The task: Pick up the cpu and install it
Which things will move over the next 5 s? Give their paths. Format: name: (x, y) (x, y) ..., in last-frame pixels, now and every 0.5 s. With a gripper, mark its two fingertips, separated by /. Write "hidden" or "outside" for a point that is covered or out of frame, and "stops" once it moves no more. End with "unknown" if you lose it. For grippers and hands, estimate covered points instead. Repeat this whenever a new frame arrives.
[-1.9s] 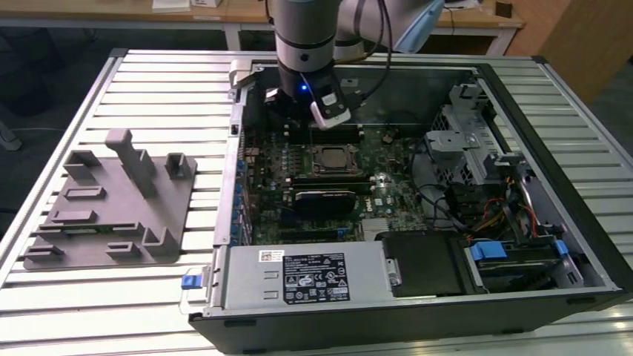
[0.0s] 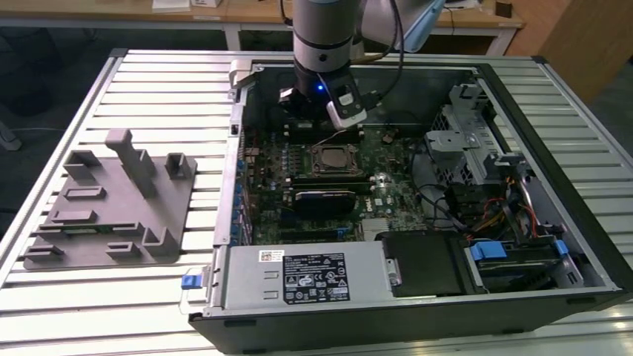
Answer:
gripper: (315, 129)/(315, 129) (316, 130)/(316, 130) (319, 131)/(318, 131) (322, 132)/(322, 132) (327, 133)/(326, 133) (328, 133)/(328, 133) (329, 134)/(329, 134) stops

